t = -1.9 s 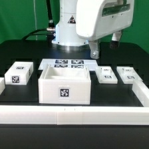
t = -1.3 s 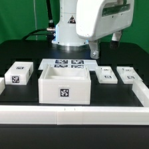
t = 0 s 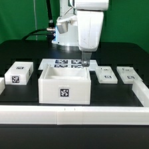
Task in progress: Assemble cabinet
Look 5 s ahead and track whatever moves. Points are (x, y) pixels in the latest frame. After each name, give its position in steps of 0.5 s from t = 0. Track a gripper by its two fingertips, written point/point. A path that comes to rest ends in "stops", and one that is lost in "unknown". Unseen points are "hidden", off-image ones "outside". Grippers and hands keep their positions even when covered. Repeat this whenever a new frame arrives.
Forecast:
white cabinet body: (65, 84) (65, 84) (65, 84) (65, 84) (65, 84) (65, 84) (64, 83) (67, 86) (77, 89) (90, 92) (104, 93)
gripper: (85, 65)/(83, 55) (82, 66)/(80, 57) (80, 68)/(79, 59) (77, 73)/(77, 63) (78, 78)/(77, 68) (77, 74)/(77, 71) (77, 73)/(77, 72) (77, 73)/(77, 73) (95, 79)/(95, 79) (99, 80)/(99, 80) (113, 81)/(112, 81)

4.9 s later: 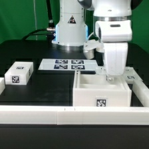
white cabinet body: (102, 93) (114, 95) (117, 95) (120, 95) stops
gripper: (109, 81)/(109, 80) (123, 82)/(123, 82) (125, 82)/(125, 81) (126, 84)/(124, 79) (128, 89)/(122, 76) (128, 85)/(121, 73) (133, 67)/(126, 59) (133, 68)/(126, 59) (135, 71)/(129, 62) (133, 77)/(129, 68) (131, 75)/(129, 70)

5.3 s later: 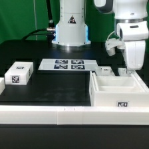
white cabinet door with handle: (130, 76) (130, 76) (128, 67) (124, 66) (120, 66) (121, 66) (122, 66) (122, 66) (122, 67) (121, 70) (121, 73)
gripper: (130, 75)/(129, 72) (130, 74)/(130, 73) (128, 64)/(128, 63) (118, 61)/(118, 60) (120, 63)/(120, 62) (120, 63)/(120, 62) (123, 62)/(122, 61) (122, 62)/(122, 62) (122, 62)/(122, 62) (119, 66)/(118, 65) (120, 68)/(119, 67)

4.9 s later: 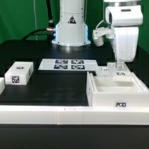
white cabinet door with handle: (120, 72) (124, 76) (127, 81) (129, 84) stops
gripper: (120, 68)/(119, 67) (122, 71)/(122, 70) (126, 77)/(125, 76) (129, 79)/(128, 78) (130, 82)/(126, 76) (131, 85)/(125, 74) (131, 68)/(126, 60) (127, 65)/(123, 57) (122, 64)/(119, 57) (117, 63)/(114, 56) (110, 69)/(108, 62)

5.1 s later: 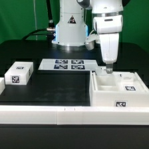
white cabinet door with handle: (106, 75) (106, 75) (105, 74) (104, 70) (103, 63) (102, 63) (101, 64) (100, 65) (101, 67) (102, 68) (103, 70)
gripper: (110, 72)/(108, 64) (109, 75)/(108, 67) (108, 72)/(108, 71) (108, 71)/(108, 71) (107, 58)/(107, 57) (105, 61)/(105, 60) (105, 61)/(105, 60) (104, 63)/(104, 62) (107, 64)/(107, 63) (107, 65)/(107, 64) (104, 65)/(104, 64)

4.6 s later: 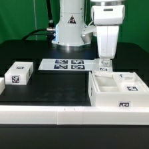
white cabinet door with handle: (103, 68) (103, 70) (104, 72) (104, 74) (106, 78) (107, 83) (108, 84) stops
gripper: (106, 65)/(106, 64) (104, 65)/(104, 64) (104, 67)/(104, 66) (106, 70)/(106, 69) (107, 73)/(106, 72) (110, 81)/(109, 80) (111, 84)/(108, 78) (113, 88)/(107, 75) (109, 74)/(109, 65) (107, 66)/(111, 58) (100, 66)/(127, 61)

